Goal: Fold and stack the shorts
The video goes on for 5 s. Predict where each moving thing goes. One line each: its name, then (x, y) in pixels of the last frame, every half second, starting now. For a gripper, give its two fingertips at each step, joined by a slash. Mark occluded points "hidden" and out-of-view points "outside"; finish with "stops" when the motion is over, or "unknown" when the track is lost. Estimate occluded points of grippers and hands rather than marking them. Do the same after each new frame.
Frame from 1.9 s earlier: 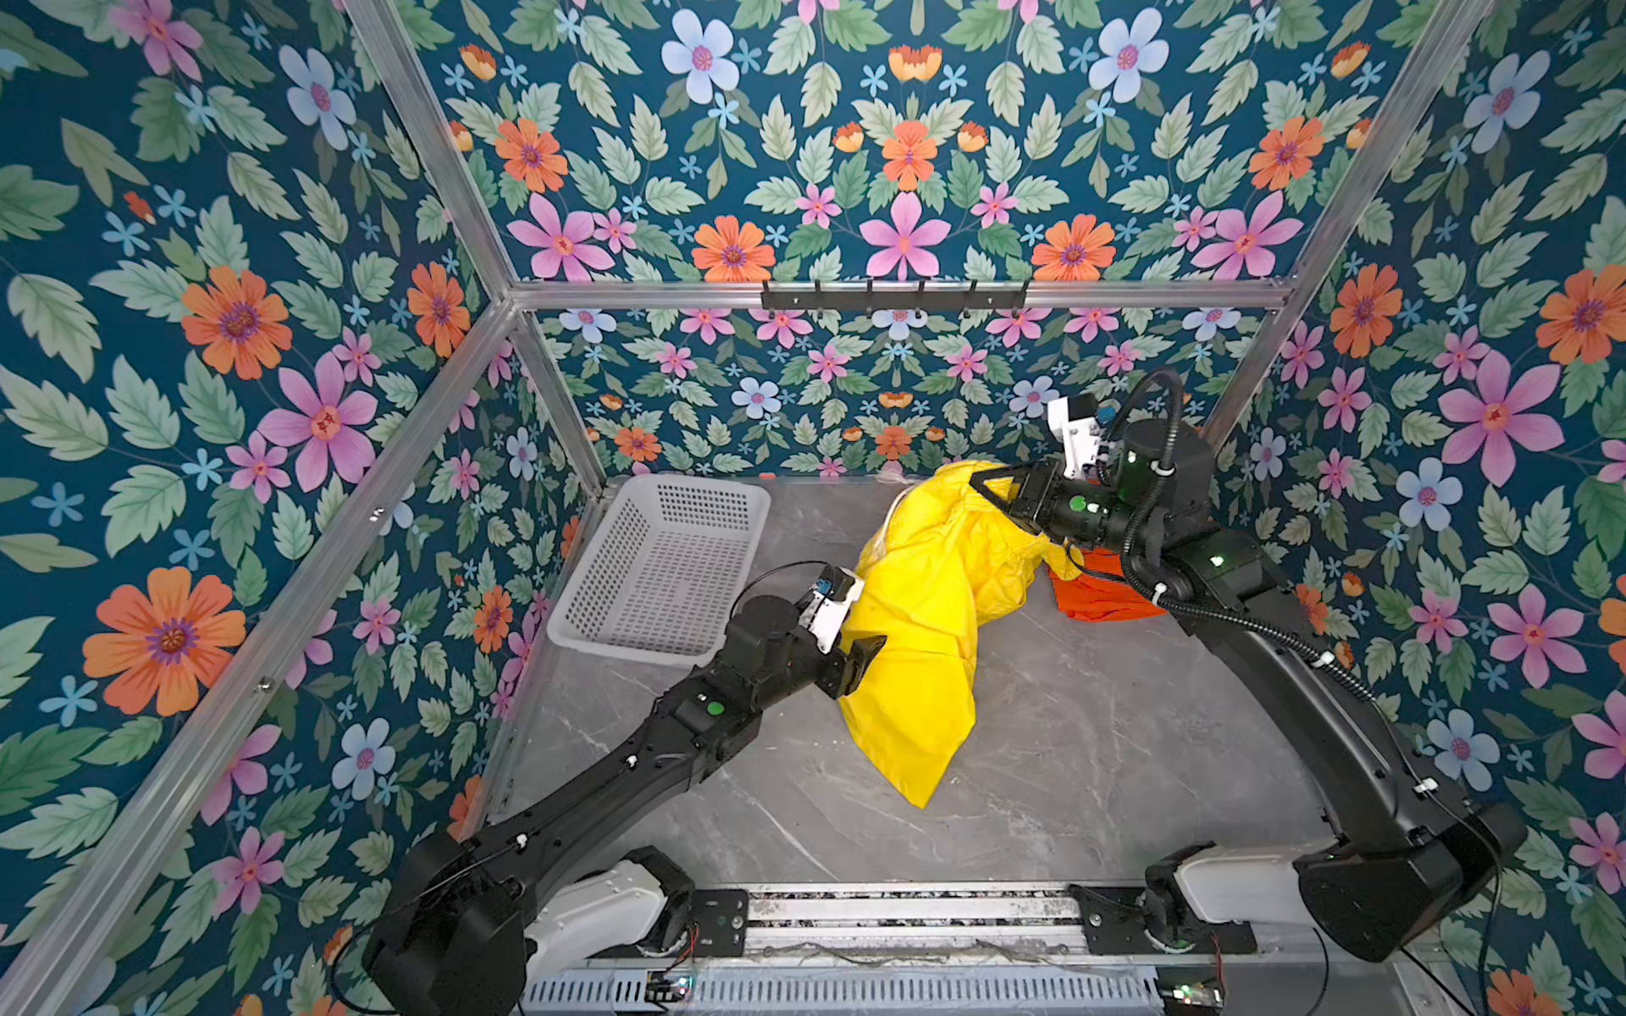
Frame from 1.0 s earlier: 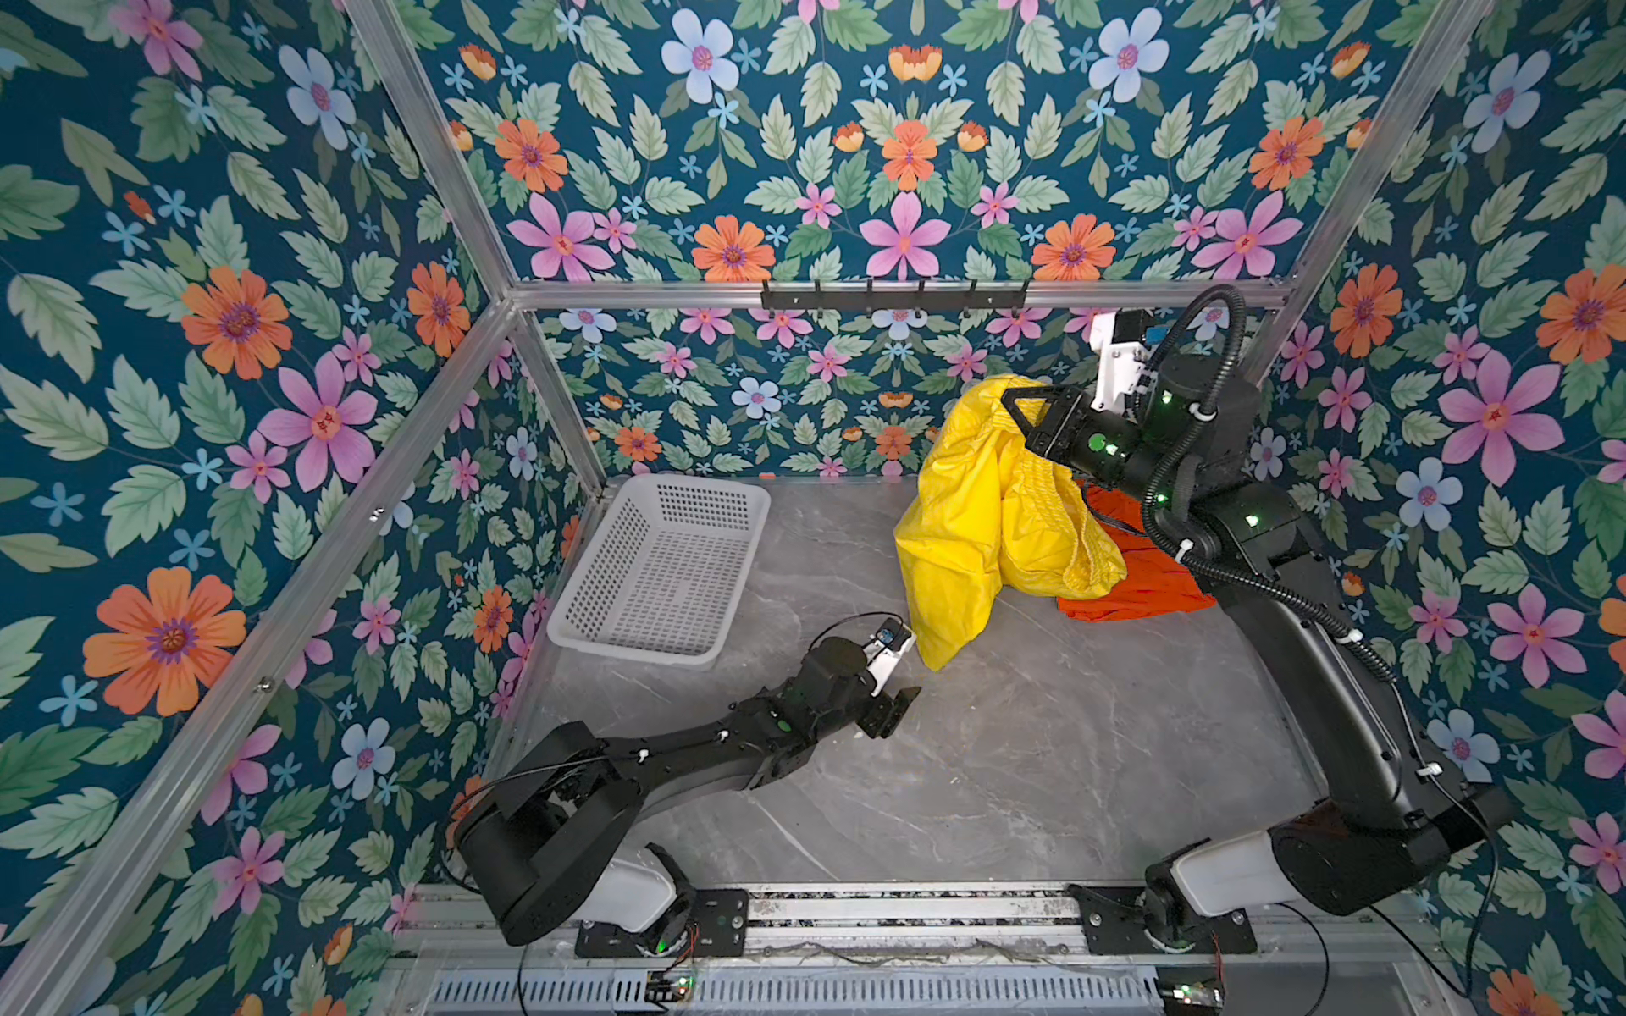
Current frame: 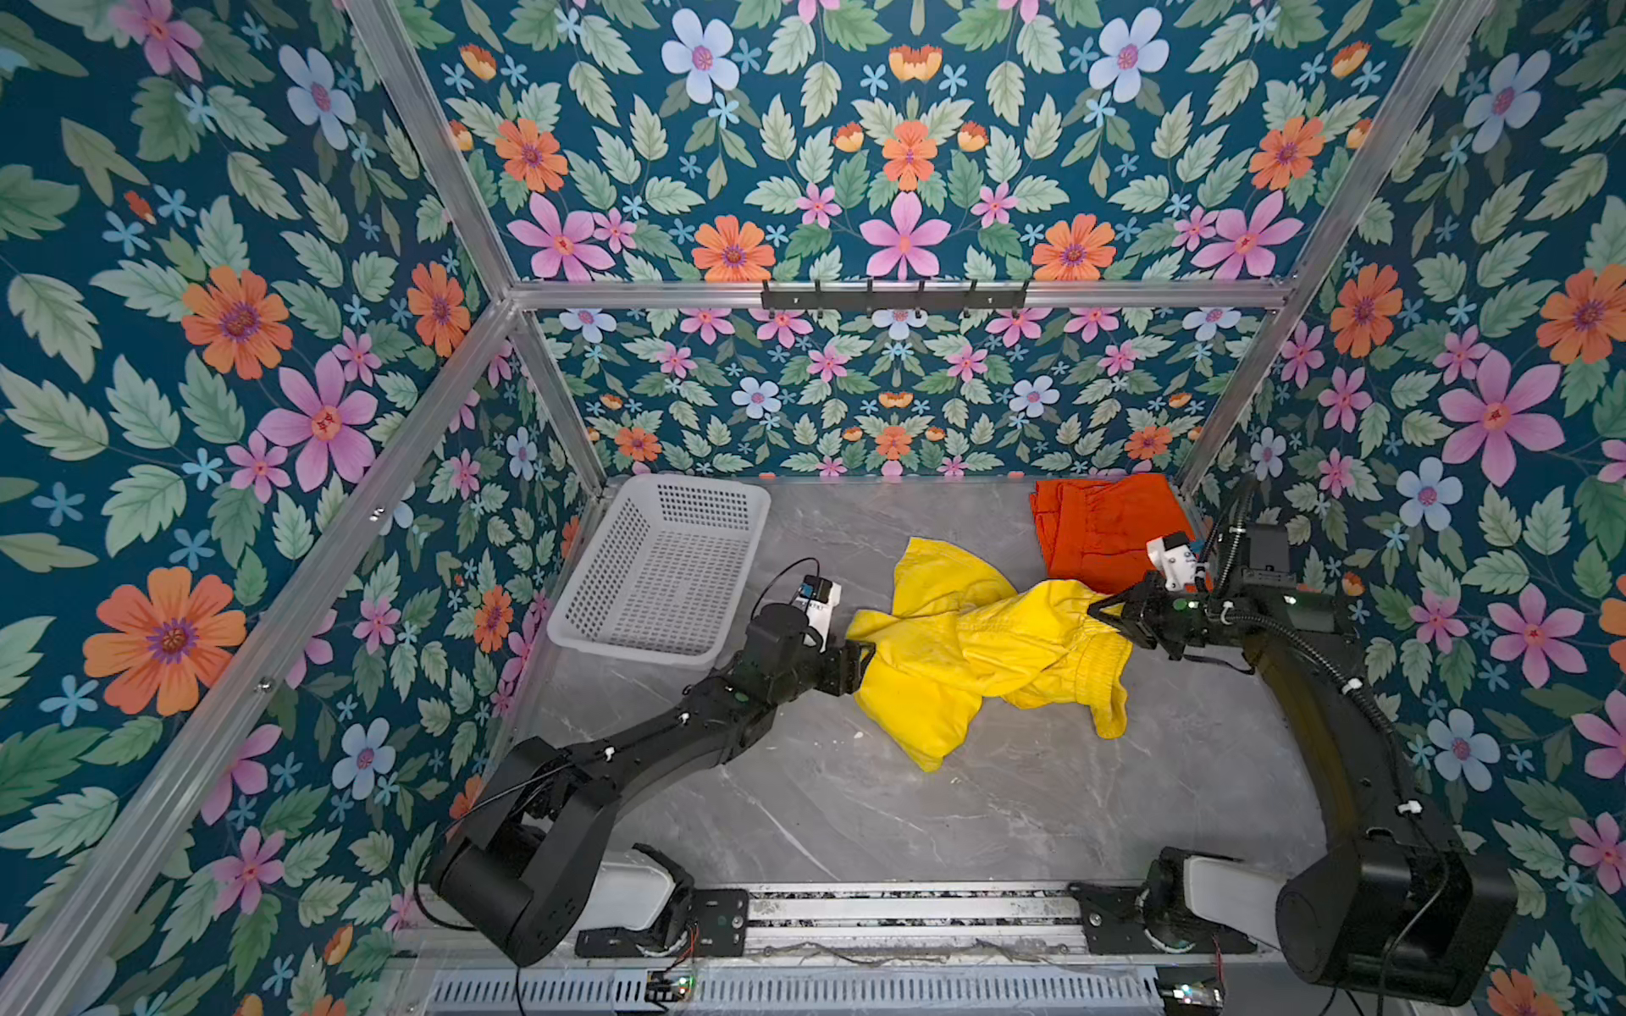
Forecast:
yellow shorts: (983, 648) (983, 648) (996, 602) (958, 532) (929, 563) (915, 556) (938, 626) (944, 642) stops
robot's left gripper: (835, 638)/(873, 648) (850, 675)/(883, 680) (828, 571)/(830, 571) (698, 496)/(700, 497) (723, 453)/(725, 453) (757, 560)/(758, 560) (798, 672)/(827, 687) (749, 681)/(784, 670) (774, 726)/(799, 704) (798, 716)/(810, 704) (792, 736)/(811, 716)
robot's right gripper: (1091, 609)/(1092, 610) (1091, 616)/(1093, 617) (1112, 540)/(1114, 542) (1118, 486)/(1118, 487) (1052, 433)/(1053, 434) (1041, 547)/(1042, 548) (1041, 688)/(1042, 690) (1084, 734)/(1086, 736) (1082, 728)/(1083, 730) stops

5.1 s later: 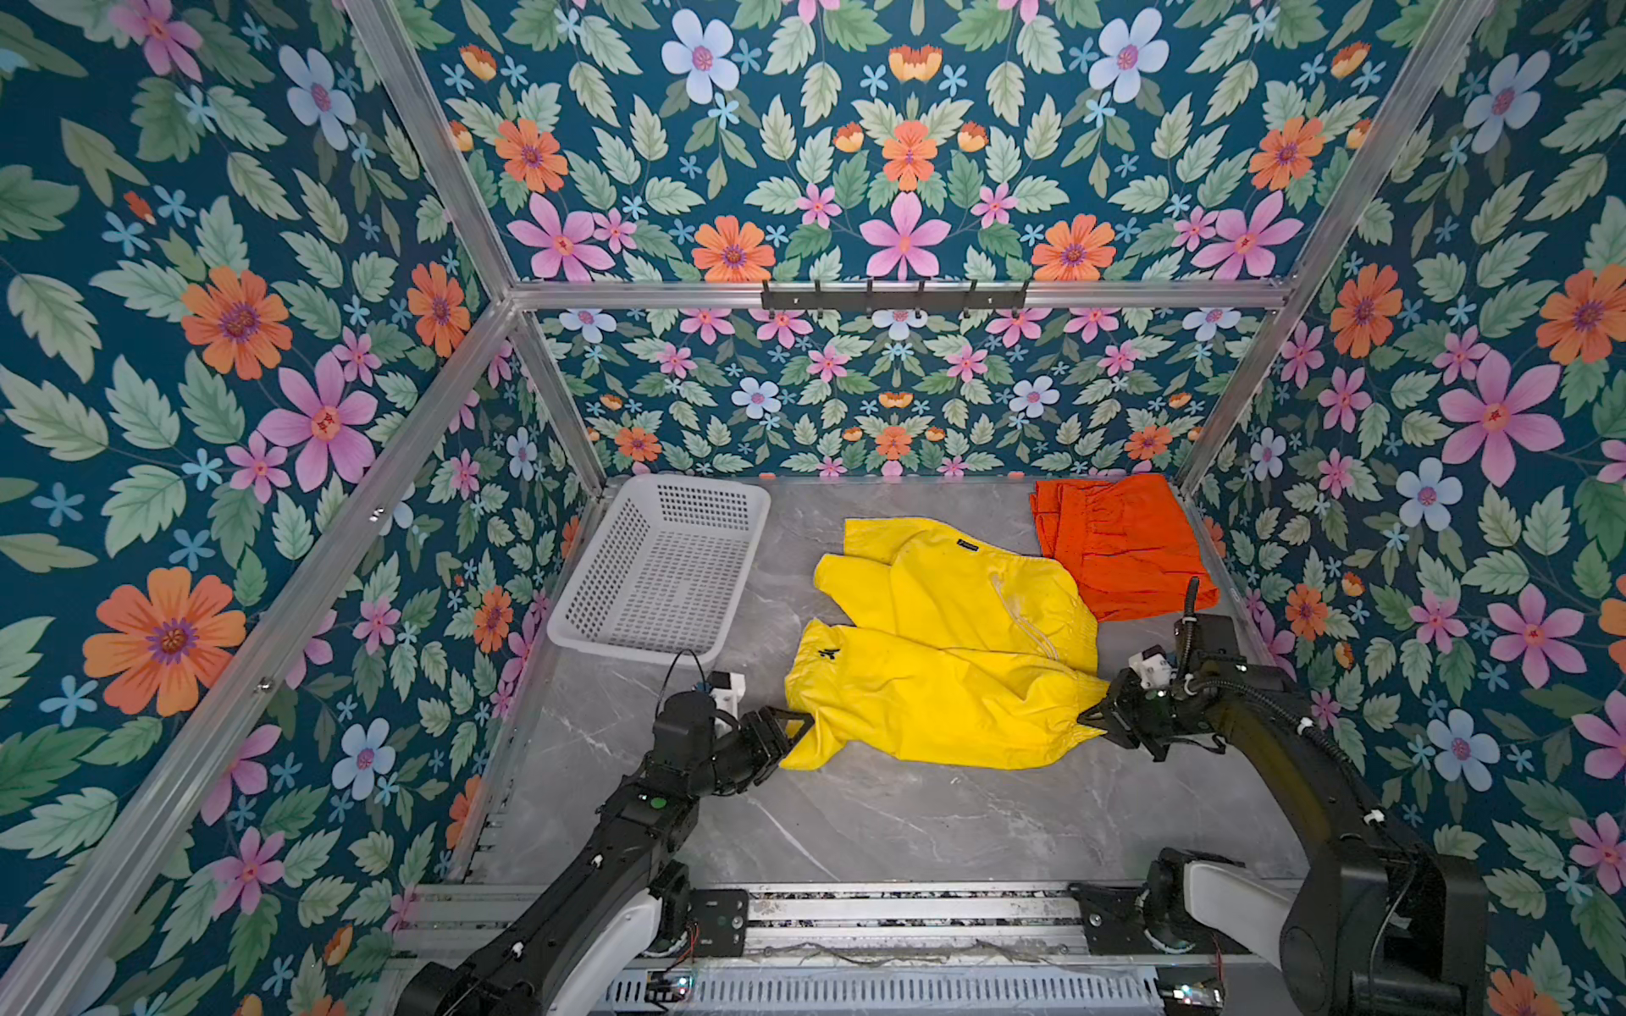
yellow shorts: (948, 648) (945, 632) (937, 598) (932, 615) (902, 432) (889, 640) (883, 672) (904, 634) (953, 538) (943, 452) (899, 569)
robot's left gripper: (793, 739)/(811, 719) (783, 650)/(784, 650) (692, 550)/(693, 550) (681, 522)/(682, 522) (669, 379)/(671, 379) (701, 602)/(702, 602) (688, 601)/(689, 601) (744, 523)/(745, 523) (738, 448)/(739, 449) (691, 354)/(692, 354) (730, 561)/(731, 561)
robot's right gripper: (1079, 720)/(1080, 722) (1088, 683)/(1090, 686) (1131, 559)/(1132, 561) (1083, 529)/(1083, 531) (1104, 388)/(1105, 390) (1052, 659)/(1053, 662) (1056, 724)/(1057, 727) (1066, 690)/(1067, 693) (1139, 518)/(1139, 520) (1102, 341)/(1102, 343) (1061, 565)/(1062, 567)

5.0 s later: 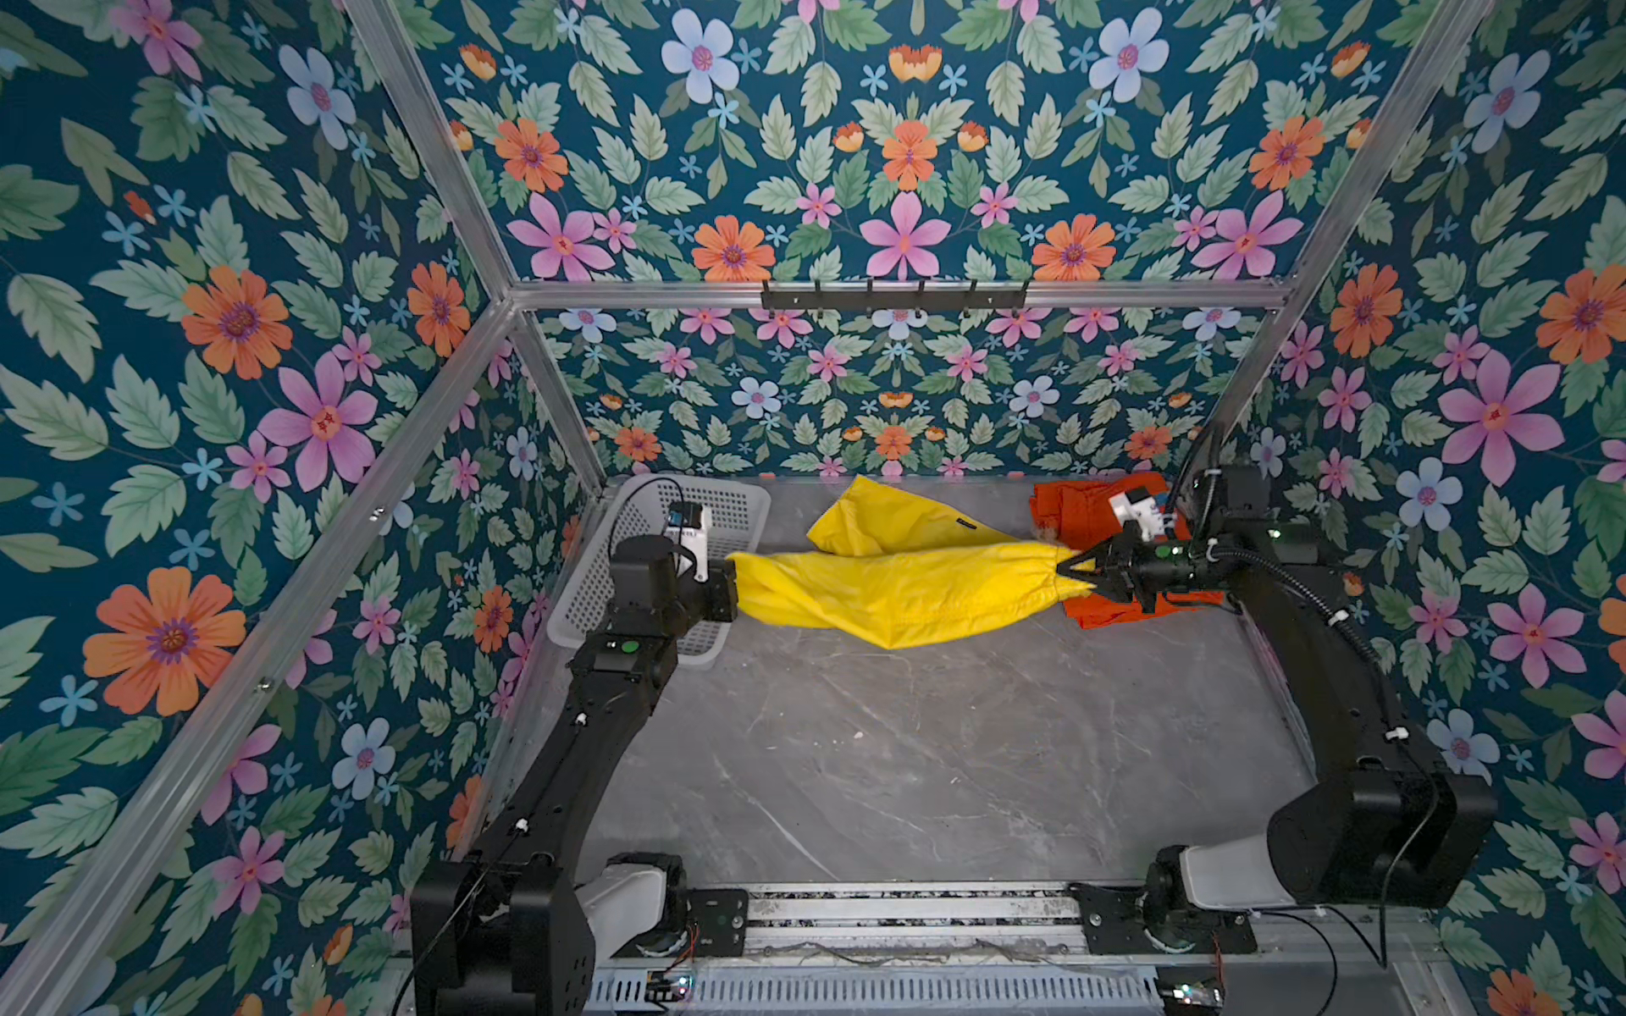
yellow shorts: (899, 569) (936, 648) (943, 672) (942, 678) (943, 673) (950, 663) stops
robot's left gripper: (730, 561)/(731, 561) (735, 698)/(765, 687) (746, 671)/(777, 660) (747, 717)/(781, 700) (760, 737)/(786, 721) (739, 624)/(773, 613) (777, 587)/(809, 582) (751, 556)/(782, 549) (765, 697)/(796, 687) (788, 699)/(816, 690) (801, 702)/(802, 702)
robot's right gripper: (1061, 566)/(1062, 568) (1075, 739)/(1078, 743) (1094, 679)/(1126, 697) (999, 707)/(1027, 722) (987, 700)/(1014, 715) (984, 639)/(1011, 647) (975, 670)/(1001, 678) (973, 674)/(1000, 682) (894, 697)/(921, 687) (900, 716)/(928, 711) (902, 712)/(929, 711)

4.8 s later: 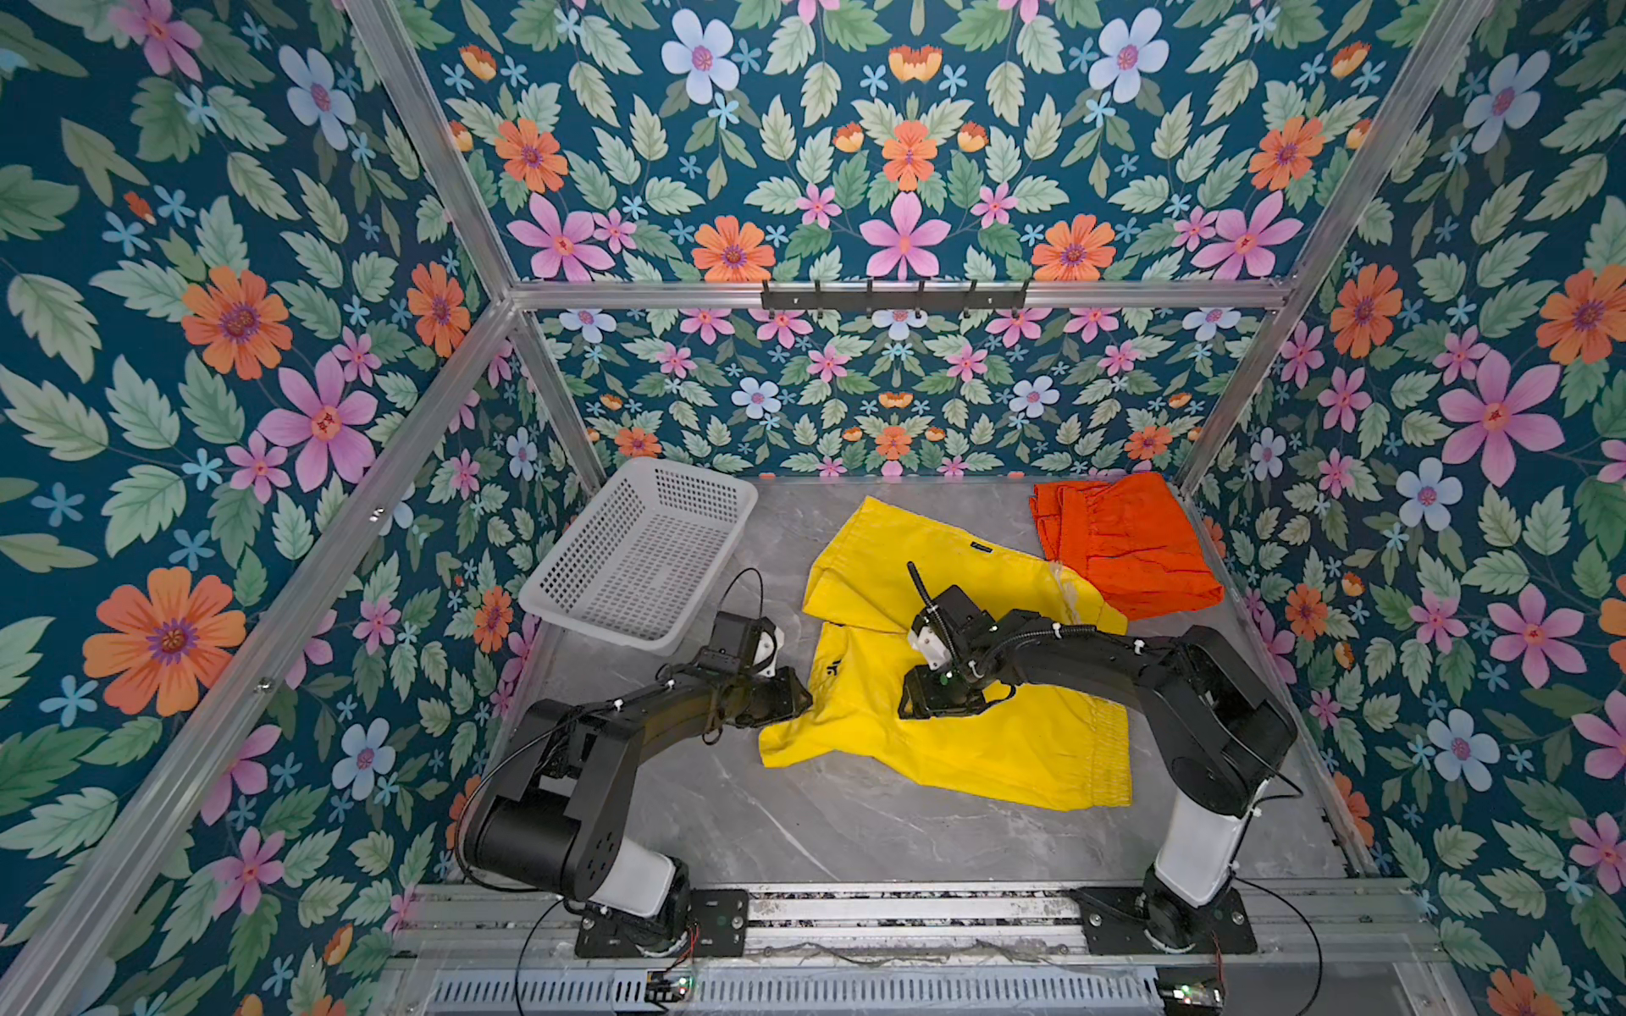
yellow shorts: (960, 663) (963, 663) (966, 663) (966, 663) (966, 663) (966, 663) (962, 661) (959, 660) (955, 660) (947, 647) (920, 580)
robot's left gripper: (796, 705)/(810, 701) (803, 674)/(804, 674) (806, 674)/(808, 674) (815, 670)/(816, 669) (798, 669)/(819, 659) (816, 670)/(831, 663) (828, 645)/(829, 644) (813, 641)/(814, 641) (808, 634)/(809, 633) (806, 632)/(807, 632) (738, 538)/(739, 537)
robot's right gripper: (902, 714)/(930, 712) (895, 694)/(925, 688) (839, 686)/(866, 666) (836, 691)/(845, 683) (843, 692)/(843, 691) (841, 688)/(842, 688) (856, 677)/(874, 664) (1071, 679)/(1100, 705) (1101, 759)/(1135, 801) (1083, 778)/(1105, 806) (1128, 610)/(1129, 611)

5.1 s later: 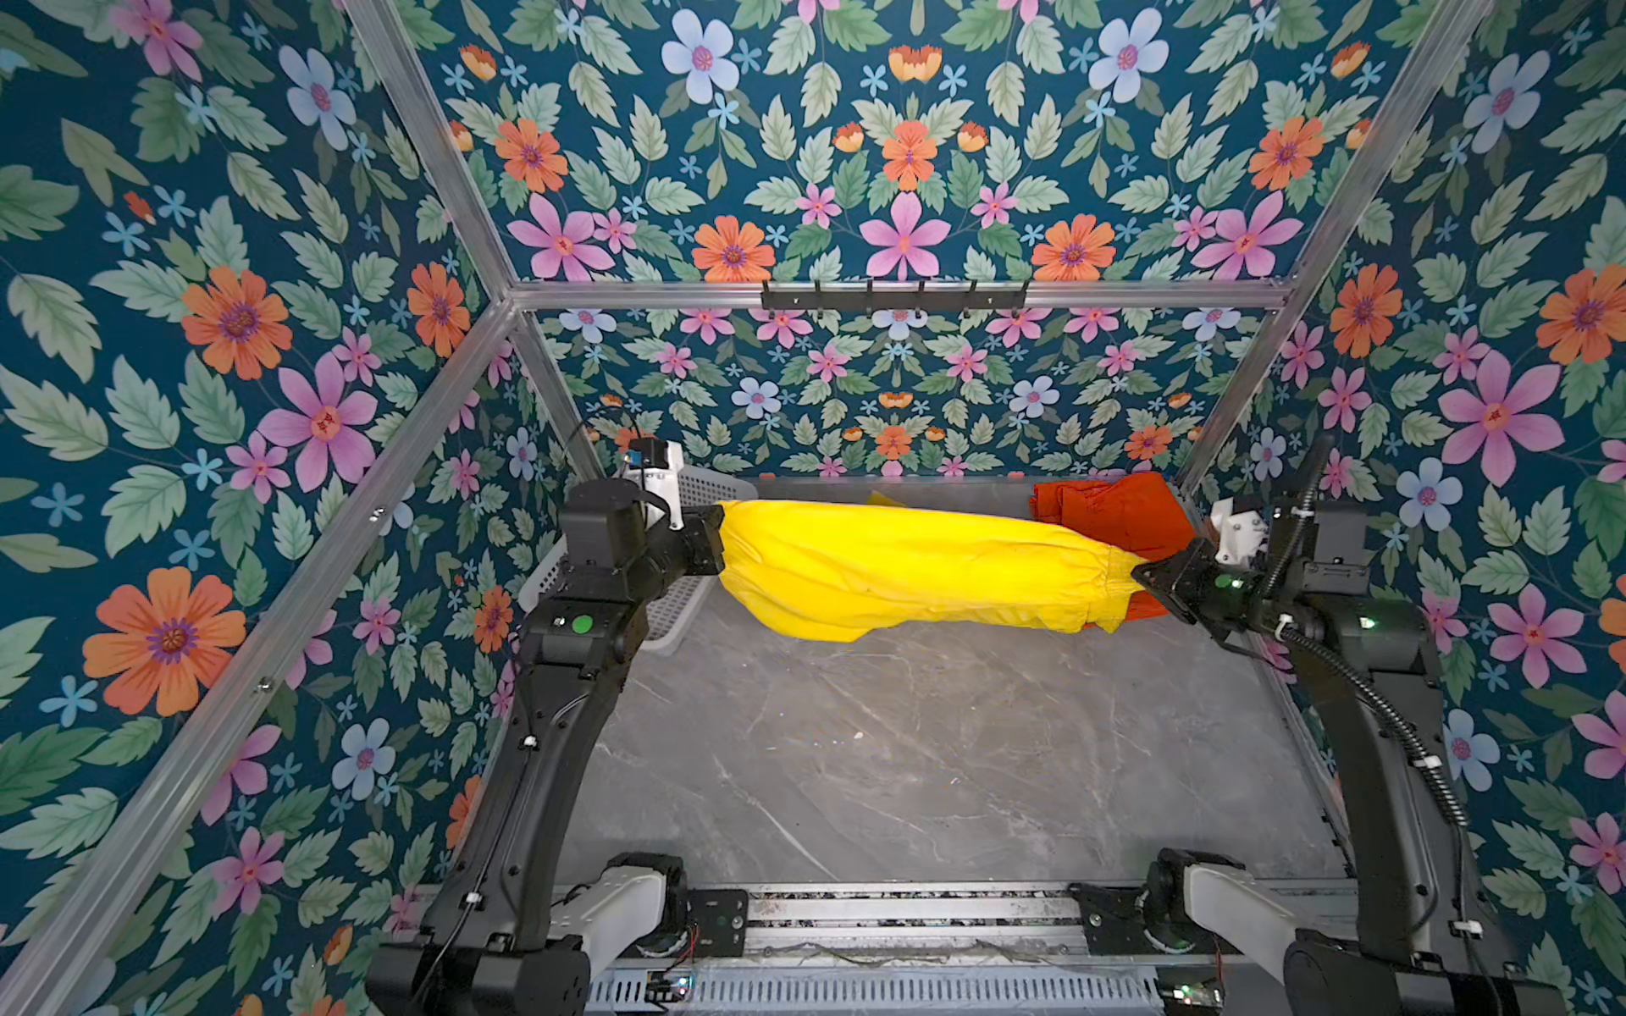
yellow shorts: (915, 566) (895, 519) (875, 472) (865, 471) (889, 626) (877, 657) (881, 644) (891, 638) (899, 643) (902, 645) (914, 665)
robot's left gripper: (718, 511)/(720, 511) (621, 456)/(624, 457) (631, 365)/(633, 365) (650, 423)/(652, 423) (677, 597)/(679, 597) (698, 550)/(700, 550) (752, 496)/(753, 496) (801, 486)/(802, 487) (793, 469)/(818, 475) (804, 585)/(826, 586) (800, 644)/(821, 643)
robot's right gripper: (1138, 572)/(1139, 573) (1172, 478)/(1173, 478) (1081, 385)/(1082, 386) (1070, 471)/(1071, 471) (1053, 699)/(1055, 700) (1049, 720)/(1050, 722) (1056, 704)/(1058, 705) (1060, 703)/(1061, 706) (1088, 631)/(1108, 657) (978, 668)/(1002, 683) (1028, 708)/(1050, 730)

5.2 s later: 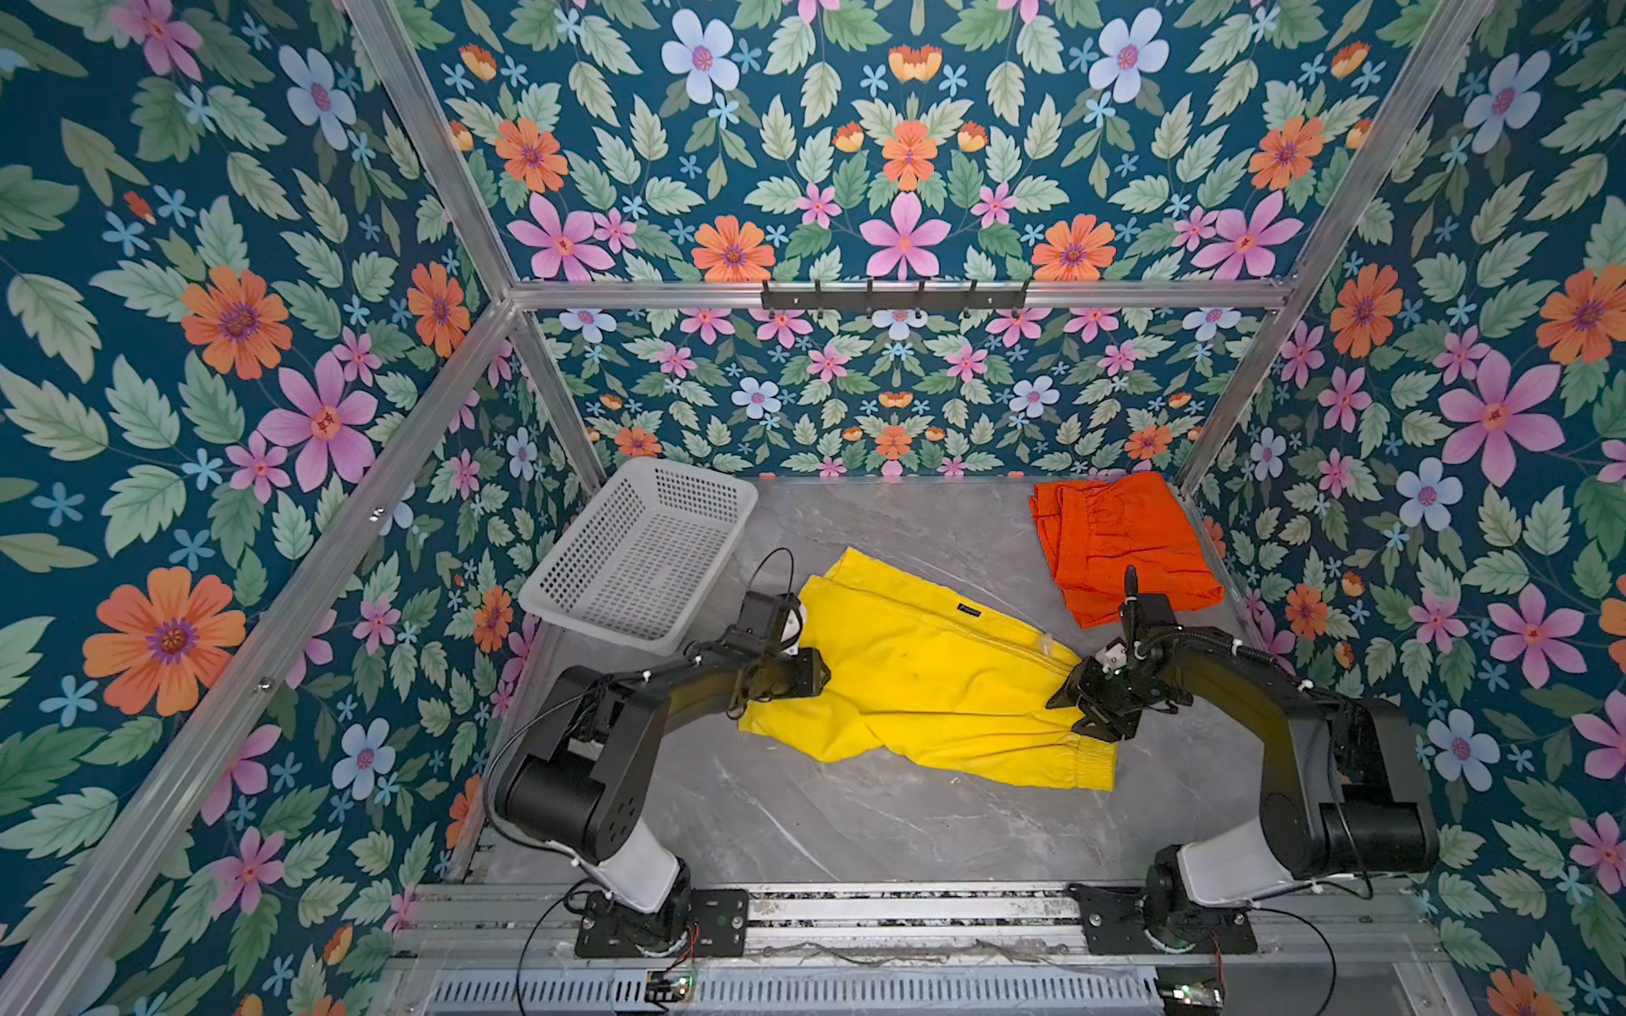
robot's left gripper: (804, 680)/(825, 678) (759, 599)/(784, 595) (773, 609)/(797, 607) (782, 611)/(799, 610) (793, 564)/(794, 564) (820, 512)/(820, 512) (834, 521)/(835, 521) (814, 511)/(837, 511) (888, 592)/(909, 595) (893, 623)/(912, 625) (894, 628)/(913, 630)
robot's right gripper: (1048, 706)/(1071, 728) (1006, 645)/(1031, 656) (996, 669)/(1020, 680) (994, 675)/(1018, 686) (995, 686)/(1019, 698) (993, 687)/(1016, 699) (994, 685)/(1017, 698) (1013, 629)/(1038, 642) (1095, 677)/(1123, 714) (1076, 729)/(1101, 772) (1063, 710)/(1078, 744)

